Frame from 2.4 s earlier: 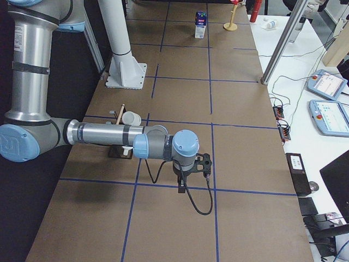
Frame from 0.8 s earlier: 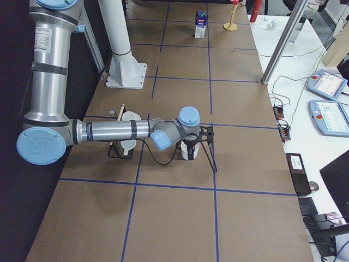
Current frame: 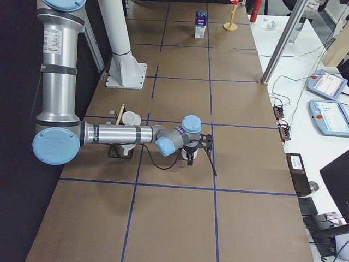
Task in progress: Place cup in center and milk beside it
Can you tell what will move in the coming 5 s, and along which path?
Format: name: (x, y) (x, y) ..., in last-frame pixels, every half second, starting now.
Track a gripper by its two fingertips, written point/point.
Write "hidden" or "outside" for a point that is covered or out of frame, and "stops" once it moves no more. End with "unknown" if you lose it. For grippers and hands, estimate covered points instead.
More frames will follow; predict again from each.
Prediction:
white mug with black handle: (189, 151) (189, 151) (197, 131) (205, 111) (204, 94) (203, 77) (202, 78) stops
robot's right gripper: (190, 149)/(190, 163) (190, 154)/(190, 158) (195, 144)/(195, 144) (208, 111)/(208, 112) (209, 88)/(209, 88) (206, 82)/(206, 82) (202, 83)/(202, 84) (201, 82)/(202, 85) (211, 72)/(212, 81) (223, 86)/(225, 97) (221, 119)/(227, 133)

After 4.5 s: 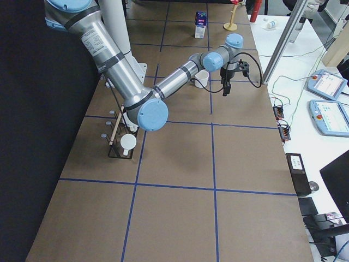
blue and white milk carton: (201, 25) (201, 25) (201, 25) (201, 25) (201, 25) (201, 25) (201, 25) (202, 26) (205, 26) (208, 28) (206, 40)
robot's left gripper: outside outside outside outside outside (200, 6)/(199, 10) (202, 11)/(201, 16) (201, 15)/(201, 20) (202, 17)/(202, 20) (208, 19)/(208, 22) (206, 38)/(206, 41)
robot's right gripper: (222, 84)/(224, 95) (222, 116)/(228, 130) (200, 150)/(204, 167) (179, 163)/(180, 181) stops

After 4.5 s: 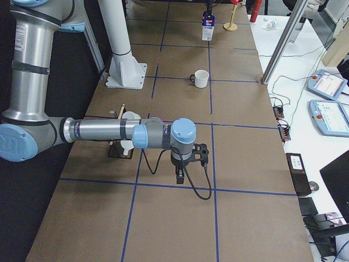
blue and white milk carton: (208, 27) (206, 40) (205, 52) (204, 62) stops
robot's left gripper: (208, 18)/(208, 21) (206, 37)/(207, 40) (205, 51)/(206, 54) (204, 54)/(204, 57) (203, 54)/(203, 59) (203, 49)/(203, 56) (205, 31)/(204, 38) (207, 9)/(203, 14) outside/(193, 1) outside/(187, 1) outside/(185, 1)

